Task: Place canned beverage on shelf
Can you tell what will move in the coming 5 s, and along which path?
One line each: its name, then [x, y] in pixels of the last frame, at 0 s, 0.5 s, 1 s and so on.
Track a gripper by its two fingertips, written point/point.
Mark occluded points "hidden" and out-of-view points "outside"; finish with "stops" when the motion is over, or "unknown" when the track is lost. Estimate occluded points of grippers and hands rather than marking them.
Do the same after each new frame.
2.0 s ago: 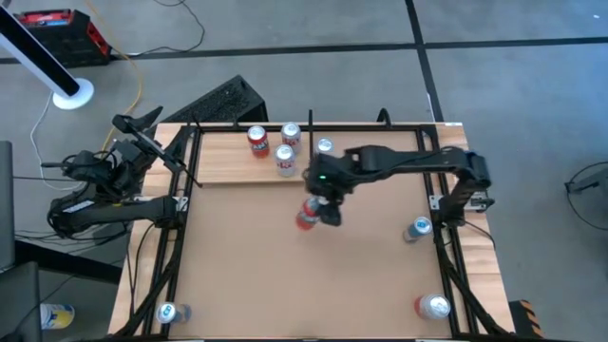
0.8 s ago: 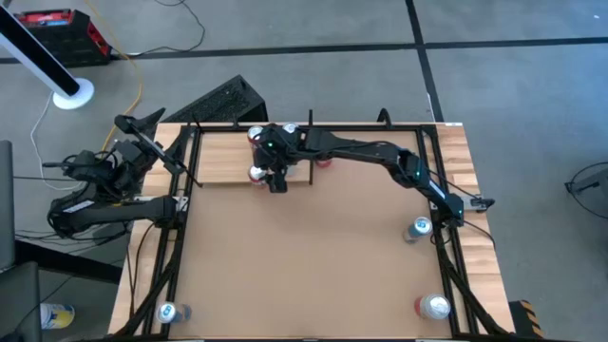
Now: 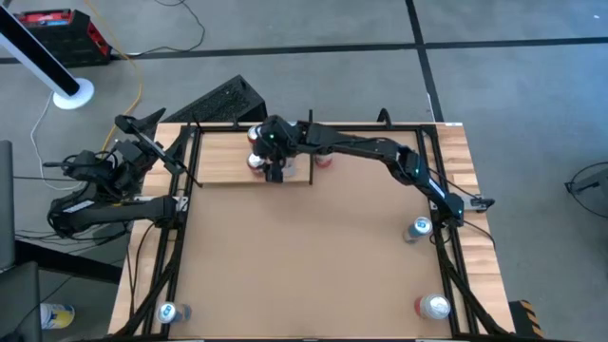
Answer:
silver can with red band: [324, 153] [324, 153] [324, 153] [324, 153] [324, 153] [324, 153] [324, 153] [324, 153] [328, 150] [326, 164] [309, 209]
robot's right gripper: [257, 167]/[258, 150] [257, 166]/[258, 150] [256, 165]/[258, 148] [259, 163]/[261, 144] [316, 143]/[322, 125] [326, 144]/[334, 130] [317, 147]/[325, 134] [319, 150]/[328, 138] [321, 149]/[328, 138] [332, 155]/[339, 143] [310, 209]/[309, 192]

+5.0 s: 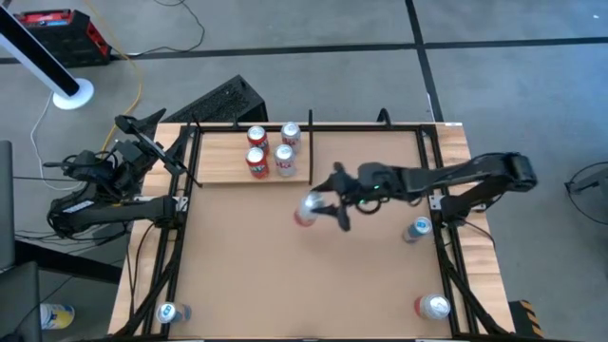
silver can with red band: [309, 209] [243, 204] [227, 173] [233, 161] [236, 162] [236, 162] [236, 162] [236, 162] [236, 161] [237, 160] [236, 151]
robot's left gripper: [167, 109]/[188, 128] [166, 108]/[188, 127] [165, 108]/[188, 126] [166, 109]/[188, 127] [166, 109]/[188, 127] [167, 109]/[188, 128] [169, 110]/[190, 129] [224, 151]/[227, 164] [236, 180]/[236, 180] [234, 163]/[234, 163] [232, 151]/[232, 151]
robot's right gripper: [310, 209]/[309, 192] [244, 203]/[241, 185] [222, 174]/[222, 158] [228, 159]/[231, 144] [230, 159]/[233, 140] [260, 166]/[261, 145] [259, 218]/[255, 194] [280, 194]/[279, 169] [314, 175]/[320, 150] [324, 171]/[331, 145] [325, 172]/[332, 146]

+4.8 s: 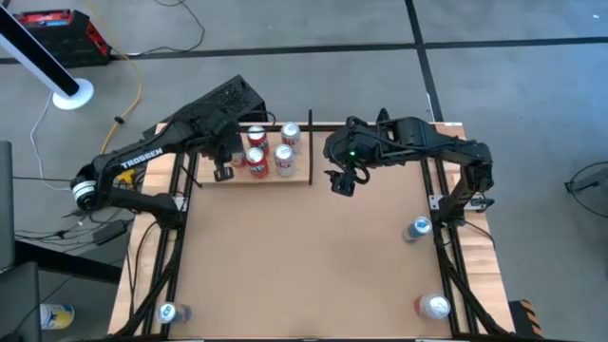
silver can with red band: [236, 154] [237, 147] [238, 143] stops
robot's left gripper: [232, 155]/[232, 155] [234, 151]/[234, 151] [233, 152]/[233, 152] [240, 148]/[240, 148] [236, 143]/[236, 143] [233, 147]/[233, 147] [233, 173]/[233, 173] [230, 157]/[230, 157] [233, 159]/[233, 159] stops
robot's right gripper: [325, 172]/[332, 146] [325, 172]/[332, 146] [328, 174]/[335, 148] [328, 174]/[335, 148] [328, 174]/[335, 148] [333, 176]/[341, 152] [362, 262]/[372, 240] [411, 306]/[433, 289] [431, 311]/[454, 299] [429, 310]/[452, 299] [430, 315]/[449, 304]

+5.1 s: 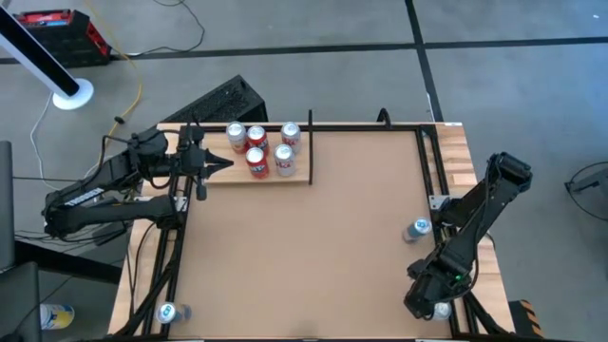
silver can with pink band: [433, 308] [400, 294] [339, 250] [290, 224] [226, 210] [197, 209] [198, 211] [203, 210] [211, 210] [219, 210] [228, 209]
robot's left gripper: [234, 162]/[234, 162] [234, 162]/[234, 162] [233, 162]/[233, 162] [233, 162]/[233, 162] [231, 156]/[231, 156] [212, 143]/[212, 143] [229, 179]/[229, 179] [211, 202]/[211, 202] [204, 204]/[204, 205] [210, 201]/[219, 209] [215, 195]/[234, 205]
robot's right gripper: [431, 315]/[448, 304] [387, 279]/[399, 268] [320, 240]/[326, 228] [266, 228]/[266, 212] [225, 196]/[226, 182] [227, 195]/[227, 189] [300, 212]/[299, 209] [332, 216]/[332, 215] stops

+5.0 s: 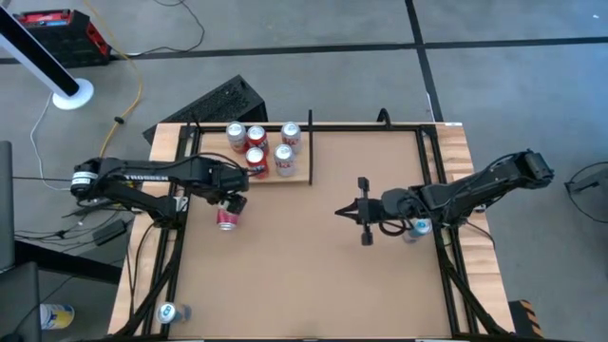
silver can with pink band: [228, 209] [228, 208] [228, 207] [255, 223] [264, 229] [266, 213] [269, 217] [262, 208] stops
robot's left gripper: [215, 195]/[234, 205] [232, 213]/[250, 217] [215, 204]/[228, 212] [260, 222]/[258, 238] [282, 215]/[278, 235] [279, 207]/[276, 227] [284, 209]/[281, 228] [274, 201]/[275, 219] [275, 204]/[273, 224] [274, 199]/[274, 219] [284, 193]/[286, 213]
robot's right gripper: [335, 214]/[335, 213] [335, 213]/[335, 212] [335, 213]/[335, 212] [333, 211]/[333, 210] [308, 226]/[308, 225] [289, 218]/[289, 218] [285, 220]/[285, 220] [290, 224]/[290, 216] [282, 227]/[283, 203] [280, 227]/[280, 202] [278, 220]/[280, 196]

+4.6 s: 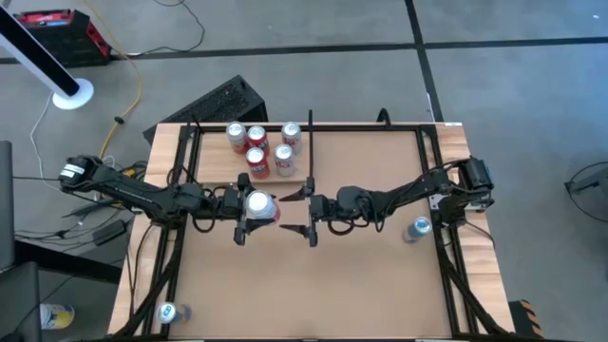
silver can with pink band: [263, 206] [263, 204] [262, 202] [268, 204] [279, 206] [287, 207] [288, 210] [289, 214] [299, 233] [306, 244] [306, 244]
robot's left gripper: [276, 198]/[275, 218] [284, 193]/[285, 213] [276, 190]/[277, 210] [280, 195]/[281, 215] [290, 196]/[290, 216] [302, 200]/[302, 220] [302, 200]/[302, 223] [284, 191]/[283, 220] [270, 216]/[260, 246] [295, 232]/[286, 260] [301, 231]/[291, 259]
robot's right gripper: [280, 226]/[280, 201] [278, 221]/[280, 196] [279, 224]/[281, 200] [280, 226]/[280, 201] [279, 223]/[280, 197] [279, 224]/[280, 198] [280, 223]/[280, 202] [281, 222]/[282, 201] [303, 254]/[290, 237] [311, 261]/[296, 245] [311, 261]/[296, 245]

